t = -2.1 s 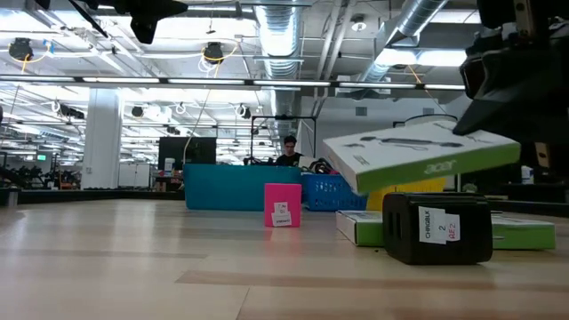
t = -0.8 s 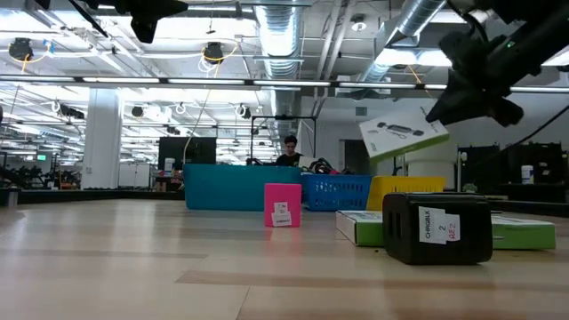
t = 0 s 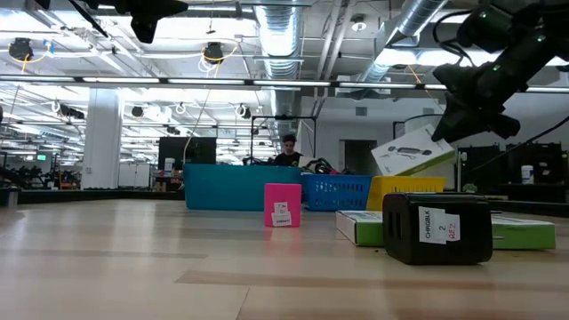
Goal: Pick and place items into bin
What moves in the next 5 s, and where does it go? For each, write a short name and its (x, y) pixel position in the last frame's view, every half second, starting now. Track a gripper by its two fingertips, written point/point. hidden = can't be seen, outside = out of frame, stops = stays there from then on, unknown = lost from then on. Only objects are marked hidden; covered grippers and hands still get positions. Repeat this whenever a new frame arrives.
white and green Acer box 1: (413, 152) (430, 170) (429, 172) (426, 185) stops
robot's left gripper: (188, 6)/outside (188, 6)/outside (188, 7)/outside (187, 10)/outside (186, 7)/outside (194, 27)/(184, 14) (213, 61)/(202, 50) (237, 69)/(226, 56) (288, 110)/(278, 100) (313, 160)/(302, 153) (314, 186)/(297, 184)
robot's right gripper: (435, 140)/(439, 143) (428, 147)/(434, 152) (414, 137)/(422, 143) (400, 107)/(412, 117) (422, 92)/(421, 109) (451, 71)/(445, 87) (462, 110)/(458, 118) (488, 156)/(483, 159) (537, 180)/(517, 180) outside/(544, 187) outside/(544, 187)

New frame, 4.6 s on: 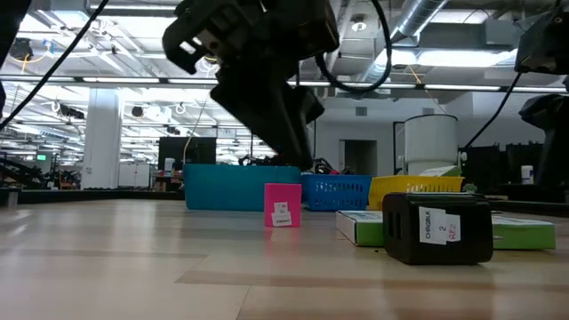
robot's left gripper: (308, 166)/(296, 159) (316, 195)/(300, 193) (327, 209)/(312, 214) (353, 188)/(330, 205) (356, 186)/(332, 203) (348, 199)/(323, 217) (359, 193)/(334, 211) (371, 231)/(346, 252) (346, 252)/(341, 256) (328, 264)/(328, 264) (327, 274)/(327, 274)
robot's right gripper: outside/(544, 187) outside/(544, 187) outside/(544, 187) outside/(551, 189) outside/(553, 192) outside/(553, 192) outside/(556, 193) outside/(560, 194) outside/(550, 188) (544, 181)/(522, 185) (515, 163)/(505, 178)

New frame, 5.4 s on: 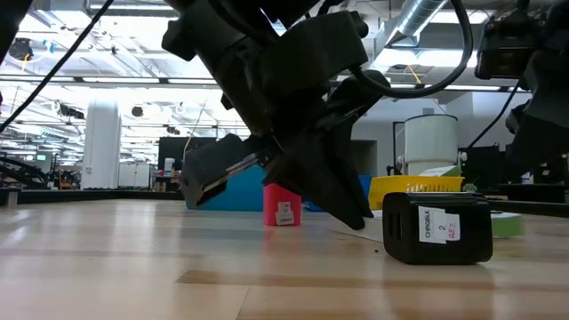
white and green Acer box 2: (429, 228) (440, 232) (449, 235) (449, 235) (449, 235) (448, 237) (446, 240) (444, 243) (442, 244) (440, 245) (454, 249)
black charger block: (437, 228) (489, 239) (531, 247) (531, 247) (531, 247) (538, 250) (547, 254) (556, 257) (558, 258) (558, 258) (565, 263)
robot's left gripper: (319, 279)/(319, 279) (327, 302)/(327, 302) (354, 304)/(354, 304) (357, 297)/(357, 297) (355, 301)/(354, 301) (351, 309)/(351, 309) outside outside outside outside outside
robot's right gripper: (511, 162)/(503, 178) (503, 165)/(498, 179) (516, 170)/(507, 186) outside outside outside/(549, 243) (567, 225)/(541, 239) (524, 221)/(508, 233) (522, 221)/(506, 232) (520, 221)/(506, 232) (503, 217)/(491, 229)

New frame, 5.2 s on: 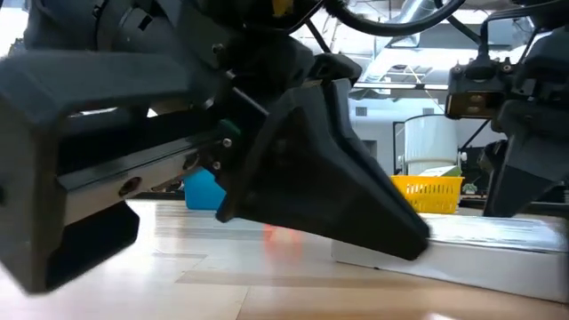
white and green Acer box 2: (460, 251) (476, 257) (493, 264) (498, 271) (497, 267) (433, 252) (353, 235) (319, 228) (320, 228) (331, 210) (363, 157)
robot's left gripper: outside outside outside outside outside outside (284, 295)/(281, 301) (248, 265)/(248, 265) (253, 273)/(253, 273) (282, 220)/(282, 220) (327, 158)/(327, 158)
robot's right gripper: (494, 215)/(484, 227) (537, 204)/(514, 230) (567, 225)/(536, 263) (567, 180)/(525, 238) (513, 233)/(499, 246) (477, 235)/(477, 235) (461, 187)/(460, 187) (448, 168)/(448, 168) (442, 171)/(442, 171) (443, 159)/(443, 159) (455, 107)/(455, 107)

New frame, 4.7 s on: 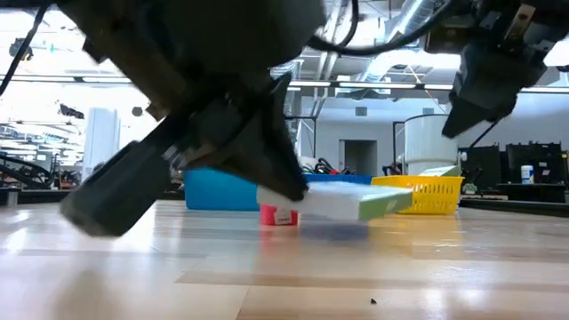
white and green Acer box 2: (335, 199) (382, 129) (416, 113) (413, 118) (415, 117) (413, 121) (411, 129) (410, 135) (409, 140) stops
robot's left gripper: (297, 199)/(297, 199) (353, 130)/(353, 130) (402, 106)/(402, 106) (406, 112)/(406, 113) (410, 105)/(410, 105) (409, 104)/(409, 104) (408, 108)/(408, 108) (410, 109)/(410, 109) (408, 111)/(408, 111) (407, 109)/(408, 108) (410, 105)/(411, 105)
robot's right gripper: (446, 136)/(446, 136) (452, 93)/(452, 93) (452, 51)/(452, 51) (458, 10)/(458, 10) (458, 12)/(458, 12) stops

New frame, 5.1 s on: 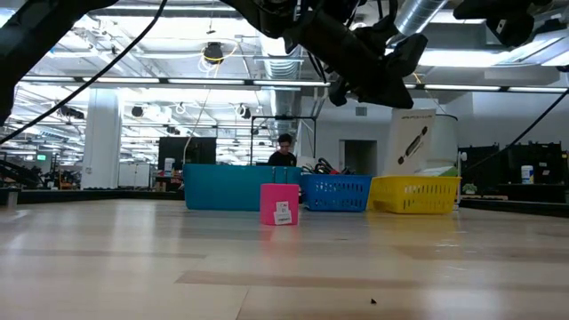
white and green Acer box 2: (410, 143) (446, 182) (477, 208) (498, 220) (498, 220) (496, 219) (489, 219) (474, 216) (449, 161) (422, 93) (396, 71)
robot's left gripper: (410, 105)/(411, 105) (405, 108)/(414, 105) (423, 106)/(432, 101) (426, 132)/(434, 127) (445, 115)/(457, 109) (369, 35)/(379, 26) outside outside outside stops
robot's right gripper: (456, 14)/(456, 14) (456, 14)/(456, 14) (464, 16)/(464, 16) (508, 89)/(508, 89) (560, 120)/(552, 123) outside/(545, 187) (545, 234)/(515, 218) (508, 242)/(505, 241) (510, 190)/(510, 190) (429, 32)/(429, 32) (404, 41)/(404, 42)

